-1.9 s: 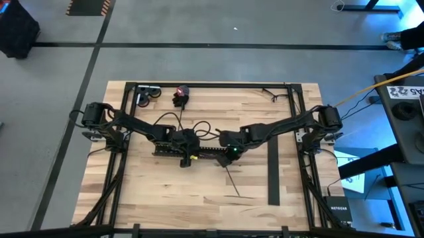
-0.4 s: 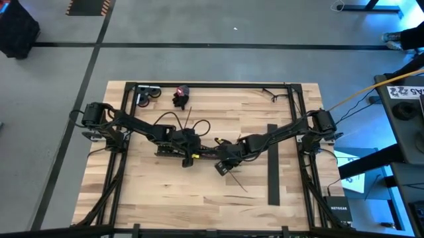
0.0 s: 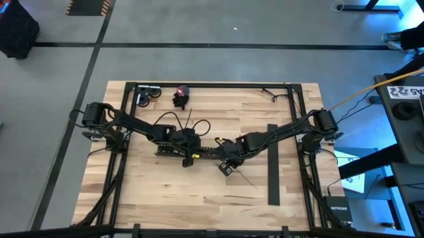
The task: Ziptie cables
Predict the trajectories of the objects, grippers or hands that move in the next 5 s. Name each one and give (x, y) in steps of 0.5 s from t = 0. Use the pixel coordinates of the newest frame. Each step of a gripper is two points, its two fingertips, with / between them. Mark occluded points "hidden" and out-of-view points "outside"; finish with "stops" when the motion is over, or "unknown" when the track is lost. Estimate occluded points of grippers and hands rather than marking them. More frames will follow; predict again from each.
black slotted cable duct: (195, 153) (195, 153) (195, 153) (195, 153) (195, 153) (195, 153) (195, 153) (195, 153) (195, 153) (191, 152) (179, 149)
bundle of coloured wires: (203, 152) (203, 152) (203, 152) (203, 152) (203, 152) (203, 152) (203, 152) (203, 152) (203, 152) (199, 152) (188, 149)
black zip tie: (240, 174) (235, 175) (235, 175) (232, 177) (225, 168) (232, 180) (231, 180) (230, 165) (230, 152) (230, 148) (218, 147)
black zip tie: (185, 127) (185, 127) (185, 127) (182, 126) (181, 126) (182, 126) (182, 126) (180, 127) (179, 128) (175, 128) (163, 126)
robot's right gripper: (230, 164)/(230, 164) (224, 166)/(224, 166) (223, 166)/(223, 166) (221, 169)/(221, 169) (221, 171)/(221, 170) (225, 169)/(229, 163) (222, 161)/(226, 155) (227, 166)/(230, 163) (240, 159)/(240, 159) (236, 163)/(236, 163) (223, 167)/(225, 160)

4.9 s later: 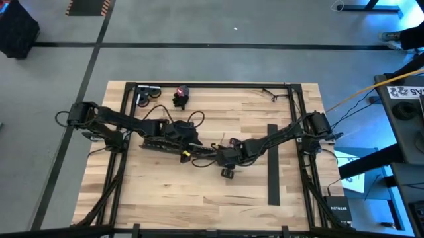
black zip tie: (219, 147) (217, 146) (218, 147) (222, 154) (227, 164) (232, 173) stops
black zip tie: (164, 126) (161, 125) (162, 125) (164, 124) (168, 122) (172, 121) stops
robot's left gripper: (202, 146)/(202, 149) (200, 144)/(200, 150) (192, 142)/(193, 148) (195, 140)/(195, 146) (197, 138)/(197, 144) (198, 138)/(199, 145) (199, 138)/(200, 144) (199, 138)/(200, 144) (199, 138)/(200, 144) (199, 138)/(199, 144) (201, 135)/(202, 142)
robot's right gripper: (223, 163)/(224, 158) (229, 165)/(231, 154) (220, 148)/(224, 138) (217, 144)/(220, 138) (224, 157)/(226, 152) (237, 150)/(238, 145) (264, 147)/(275, 143) (266, 142)/(277, 141) (266, 135)/(277, 134) (265, 133)/(273, 133) (254, 136)/(262, 132)

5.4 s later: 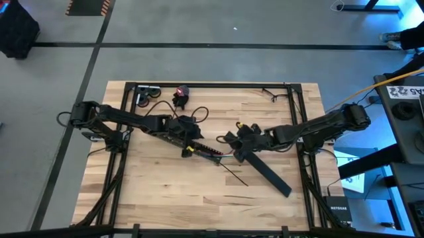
robot's left gripper: (203, 138)/(202, 145) (210, 149)/(209, 156) (212, 149)/(211, 156) (214, 146)/(213, 155) (211, 146)/(207, 158) (212, 150)/(207, 161) (214, 155)/(211, 164) (217, 154)/(216, 163) (217, 156)/(216, 164) stops
robot's right gripper: (232, 145)/(237, 139) (230, 154)/(234, 147) (230, 155)/(234, 147) (231, 155)/(234, 147) (231, 155)/(235, 146) (230, 155)/(234, 147) (230, 159)/(234, 151) (225, 167)/(228, 157) (224, 164)/(226, 155) stops

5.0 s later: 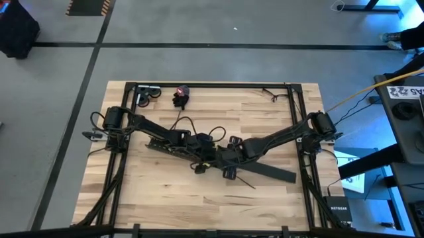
black slotted cable duct: (185, 152) (185, 152) (185, 152) (184, 152) (182, 152) (182, 152) (181, 152) (180, 152) (179, 152) stops
bundle of coloured wires: (194, 153) (194, 153) (194, 153) (193, 153) (191, 153) (190, 153) (190, 153) (189, 153) (188, 153) stops
black zip tie: (238, 177) (238, 177) (238, 176) (237, 177) (235, 177) (235, 177) (234, 177) (233, 177) (232, 178) stops
black zip tie: (174, 128) (174, 128) (174, 128) (173, 129) (171, 129) (170, 129) (169, 129) (168, 129) stops
robot's left gripper: (216, 158)/(215, 167) (217, 157)/(215, 166) (216, 159)/(215, 167) (217, 160)/(214, 168) (215, 158)/(213, 167) (215, 155)/(212, 166) (219, 153)/(216, 165) (213, 153)/(211, 164) (213, 153)/(210, 164) (210, 153)/(208, 164) (209, 154)/(207, 165)
robot's right gripper: (224, 162)/(226, 153) (226, 169)/(228, 160) (225, 166)/(227, 157) (224, 167)/(226, 158) (222, 168)/(224, 159) (222, 168)/(224, 159) (222, 168)/(224, 159) (220, 168)/(222, 159) (217, 168)/(220, 156) (208, 165)/(212, 153) (214, 173)/(218, 160)

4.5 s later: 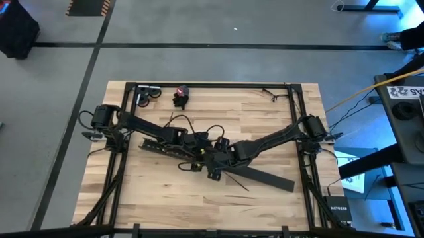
flat black duct cover: (254, 175) (251, 174) (249, 172) (247, 169) (245, 167) (245, 165) (245, 167) (245, 167) (244, 167) (239, 165) (239, 164)
black zip tie: (232, 178) (229, 178) (227, 177) (226, 175) (226, 173) (227, 171) (226, 172) stops
black zip tie: (168, 129) (165, 129) (162, 128) (160, 127) (159, 126) (159, 126) (158, 126) (159, 127) stops
robot's left gripper: (210, 153)/(208, 164) (209, 154)/(207, 165) (206, 152)/(204, 162) (206, 152)/(204, 162) (201, 146)/(197, 158) (194, 148)/(191, 159) (196, 149)/(194, 160) (197, 152)/(194, 161) stops
robot's right gripper: (208, 165)/(212, 153) (214, 173)/(218, 160) (207, 168)/(212, 156) (204, 168)/(209, 156) (205, 167)/(210, 155) (205, 167)/(210, 155) (202, 168)/(207, 155) (204, 161)/(209, 149) (205, 163)/(208, 153) (196, 158)/(199, 152) (195, 157)/(196, 153)

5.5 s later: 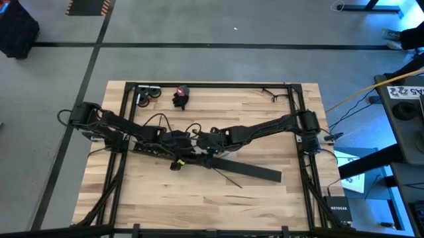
black slotted cable duct: (172, 153) (172, 153) (172, 153) (172, 153) (172, 154) (173, 155) (174, 155) (175, 156) (179, 158) (183, 160) (185, 161)
flat black duct cover: (242, 169) (242, 169) (242, 169) (242, 170) (237, 170) (233, 172) (231, 172) (230, 170) (228, 170) stops
bundle of coloured wires: (181, 153) (181, 153) (181, 153) (182, 154) (182, 154) (182, 155) (183, 156) (184, 157) (188, 158) (192, 160) (195, 161)
black zip tie: (225, 176) (225, 176) (225, 176) (227, 177) (226, 178) (226, 181) (227, 183) (228, 183) (232, 184) (236, 186) (238, 186)
black zip tie: (158, 130) (159, 131) (158, 131) (160, 131) (160, 131) (161, 132) (162, 133) (163, 133) (165, 134) (167, 134) (169, 135)
robot's left gripper: (195, 153)/(192, 164) (188, 149)/(185, 161) (189, 154)/(186, 164) (190, 155)/(188, 164) (190, 156)/(188, 164) (191, 156)/(189, 165) (193, 156)/(189, 167) (178, 151)/(175, 163) (181, 155)/(179, 163) (188, 157)/(186, 166) (185, 155)/(182, 166)
robot's right gripper: (199, 155)/(203, 146) (204, 162)/(207, 151) (204, 165)/(207, 154) (206, 167)/(209, 157) (201, 166)/(204, 157) (192, 164)/(195, 156) (191, 165)/(194, 156) (193, 166)/(196, 157) (191, 166)/(193, 157) stops

